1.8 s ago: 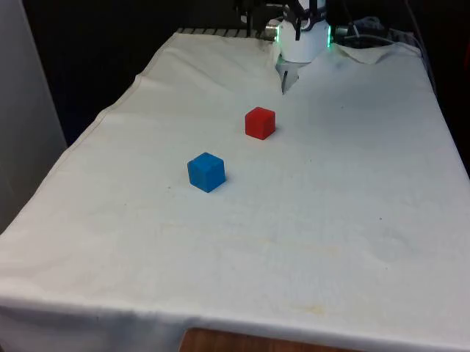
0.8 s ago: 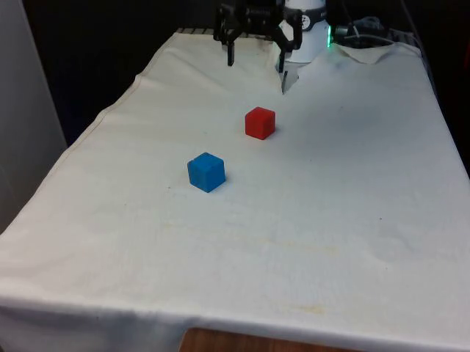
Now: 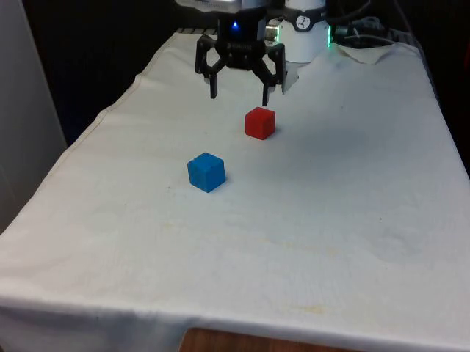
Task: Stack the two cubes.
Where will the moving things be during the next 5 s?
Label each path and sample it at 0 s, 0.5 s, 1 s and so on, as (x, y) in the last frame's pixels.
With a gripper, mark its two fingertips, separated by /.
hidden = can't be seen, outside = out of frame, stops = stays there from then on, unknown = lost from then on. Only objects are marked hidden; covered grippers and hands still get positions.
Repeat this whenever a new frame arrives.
blue cube: (206, 172) (206, 172) (206, 172) (206, 172) (206, 172) (206, 172) (206, 172) (206, 172) (206, 172) (206, 172) (207, 159)
black two-finger gripper: (214, 98)/(264, 106) (215, 117)/(264, 126) (217, 127)/(262, 139) (218, 131)/(261, 145) (214, 137)/(254, 152) (208, 143)/(246, 159) (200, 145)/(237, 162) (192, 150)/(229, 167) (191, 159)/(227, 176) (195, 163)/(225, 179) (196, 151)/(222, 165)

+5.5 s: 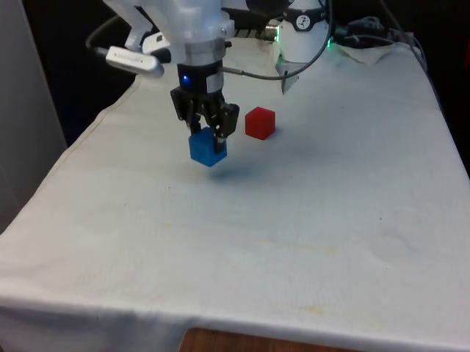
blue cube: (208, 147) (206, 121) (212, 100) (226, 86) (247, 80) (265, 75) (270, 76) (275, 77) (275, 83) (270, 93) (262, 96)
black two-finger gripper: (197, 139)/(219, 152) (195, 113)/(217, 126) (201, 92)/(224, 105) (215, 78)/(238, 91) (236, 72)/(259, 85) (254, 68)/(277, 79) (259, 70)/(282, 81) (264, 71)/(287, 82) (264, 77)/(286, 88) (260, 86)/(282, 98) (253, 89)/(274, 101)

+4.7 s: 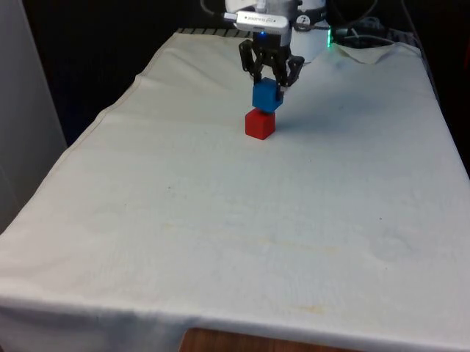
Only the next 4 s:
blue cube: (267, 95) (260, 97) (258, 103) stops
black two-finger gripper: (258, 89)/(279, 100) (251, 91)/(271, 103) (248, 96)/(269, 109) (246, 95)/(271, 109) (244, 89)/(273, 104) (240, 76)/(273, 92) (236, 62)/(274, 78) (234, 49)/(276, 62) (234, 41)/(278, 54)

